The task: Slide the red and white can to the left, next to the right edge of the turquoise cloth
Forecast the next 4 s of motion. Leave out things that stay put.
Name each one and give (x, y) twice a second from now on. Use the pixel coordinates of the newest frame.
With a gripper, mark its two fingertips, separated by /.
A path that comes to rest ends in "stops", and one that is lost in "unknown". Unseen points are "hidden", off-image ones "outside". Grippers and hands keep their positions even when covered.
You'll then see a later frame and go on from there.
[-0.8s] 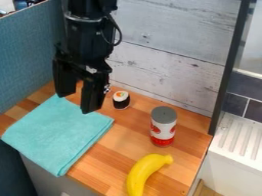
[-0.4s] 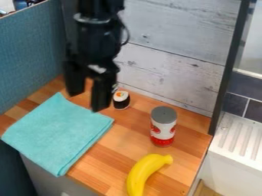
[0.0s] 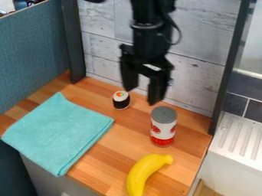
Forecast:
red and white can: (163, 126) (163, 126) (163, 126) (163, 127) (159, 128) (135, 132) (109, 139) (98, 142) (98, 142)
black robot gripper: (130, 90)/(154, 103) (146, 94)/(170, 108) (162, 99)/(185, 112) (167, 105)/(190, 119) (153, 119)/(175, 133) (129, 124)/(151, 138) (104, 126)/(127, 139) (105, 113)/(128, 125) (97, 99)/(121, 115)

